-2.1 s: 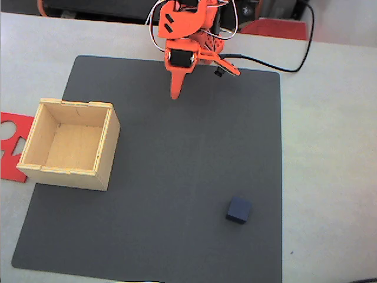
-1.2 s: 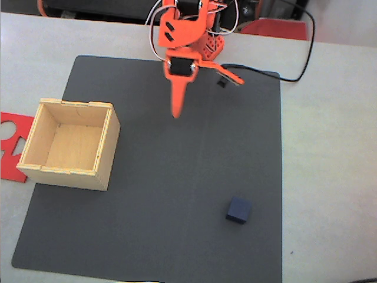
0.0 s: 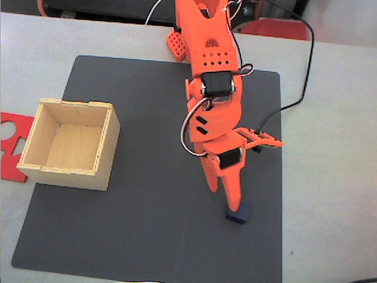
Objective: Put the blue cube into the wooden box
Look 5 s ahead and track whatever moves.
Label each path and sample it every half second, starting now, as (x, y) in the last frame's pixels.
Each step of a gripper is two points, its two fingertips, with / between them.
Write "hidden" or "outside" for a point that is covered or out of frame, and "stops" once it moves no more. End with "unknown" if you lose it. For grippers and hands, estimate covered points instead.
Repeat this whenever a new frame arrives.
dark blue cube: (239, 210) (239, 210) (239, 210) (235, 210) (232, 209) (229, 208) (198, 207) (124, 196) (130, 195) (135, 200) (140, 206)
gripper: (216, 195)/(231, 211) (211, 202)/(231, 219) (216, 209)/(246, 226) (214, 205)/(247, 222) (214, 201)/(244, 213) (212, 208)/(238, 218) (198, 216)/(211, 223) (105, 195)/(110, 207) (122, 191)/(127, 205) (147, 199)/(168, 240) (175, 167)/(180, 171)

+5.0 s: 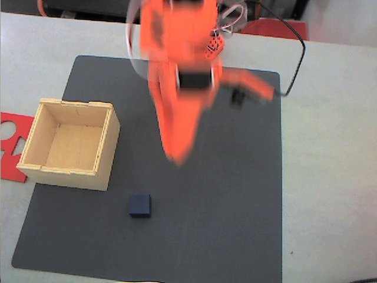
dark blue cube: (140, 206) (140, 206) (140, 206) (140, 206) (140, 206) (142, 207) (109, 174) (53, 118) (14, 83) (41, 134) (70, 157)
gripper: (175, 167)/(180, 171) (121, 77)/(119, 78) (119, 154)/(115, 177) (142, 178)/(137, 205) (136, 189)/(131, 216) (139, 201)/(136, 220) (146, 209)/(145, 221) (94, 158)/(88, 167) (13, 80)/outside (44, 131)/(32, 139) (75, 156)/(66, 166)

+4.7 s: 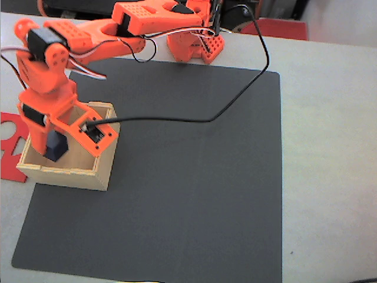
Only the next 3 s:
dark blue cube: (54, 146) (80, 165) stops
gripper: (55, 142)/(44, 151) (78, 157)/(65, 170) (63, 144)/(62, 144) (157, 50)/(157, 50) (204, 55)/(204, 55) (183, 90)/(183, 90) (174, 102)/(174, 102)

